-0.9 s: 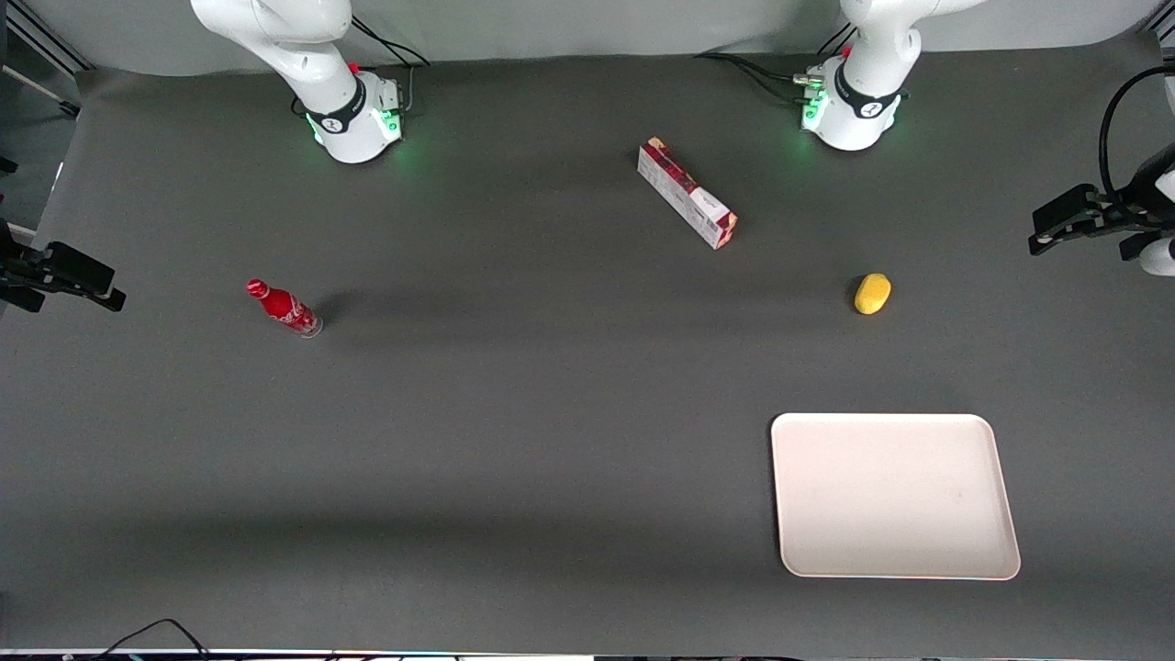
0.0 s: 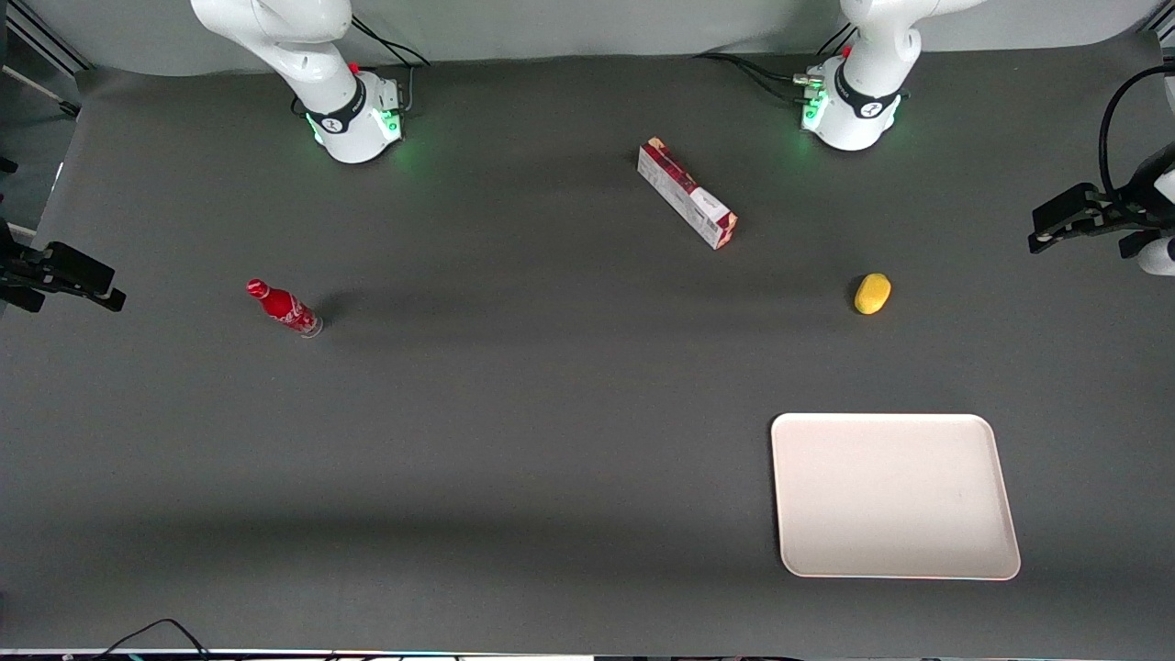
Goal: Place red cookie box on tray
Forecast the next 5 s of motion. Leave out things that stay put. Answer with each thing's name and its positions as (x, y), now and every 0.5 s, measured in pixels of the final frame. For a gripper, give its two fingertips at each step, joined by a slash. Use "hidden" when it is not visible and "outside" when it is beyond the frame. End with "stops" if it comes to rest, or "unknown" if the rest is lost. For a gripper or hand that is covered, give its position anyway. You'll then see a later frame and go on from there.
gripper: (1033, 247)/(1117, 252) (1019, 189)/(1102, 189) (837, 80)/(913, 61) (750, 140)/(809, 112) (711, 185)/(756, 153) (697, 197)/(735, 168) (675, 191)/(710, 164) (668, 189)/(703, 164) (680, 194)/(713, 169) (684, 193)/(699, 179) (689, 191)/(692, 188)

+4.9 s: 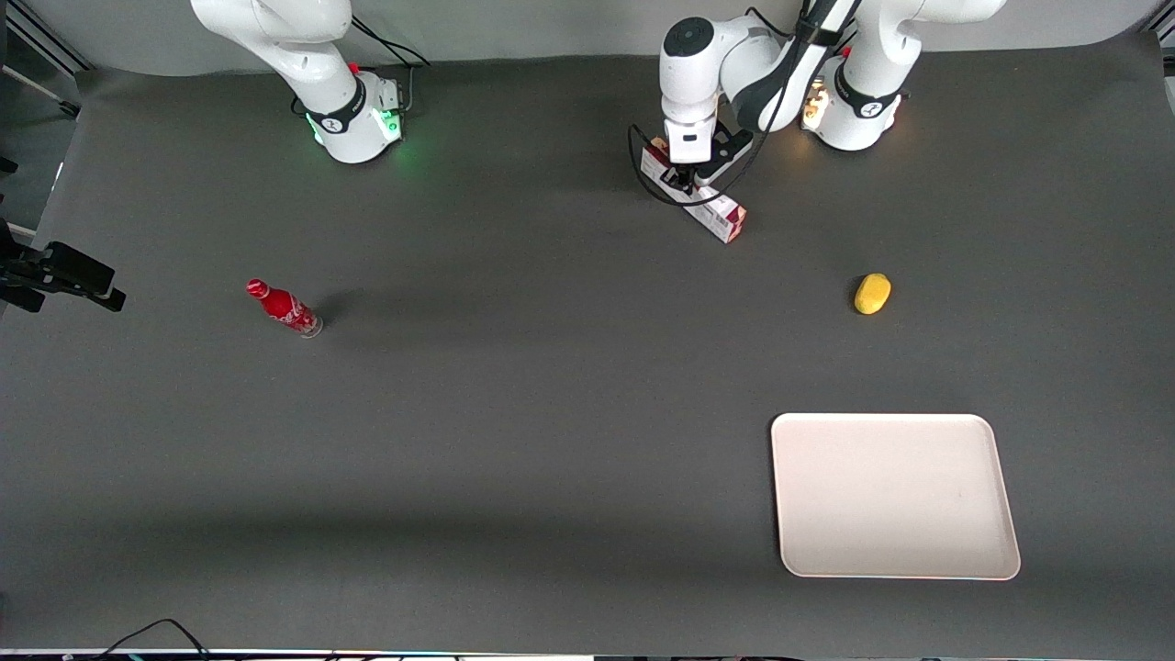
red cookie box: (692, 189) (697, 194) (714, 200) (784, 209) (923, 249) (973, 333) (965, 406) (979, 444) (994, 475) (996, 484) (998, 493)
gripper: (688, 192)/(694, 186) (691, 200)/(693, 198) (702, 202)/(704, 200) (775, 213)/(778, 210) (915, 250)/(919, 248) (964, 335)/(968, 334) (956, 407)/(960, 407) (992, 449)/(996, 449) (985, 475)/(988, 475) (996, 494)/(999, 494) (993, 495)/(1002, 496)

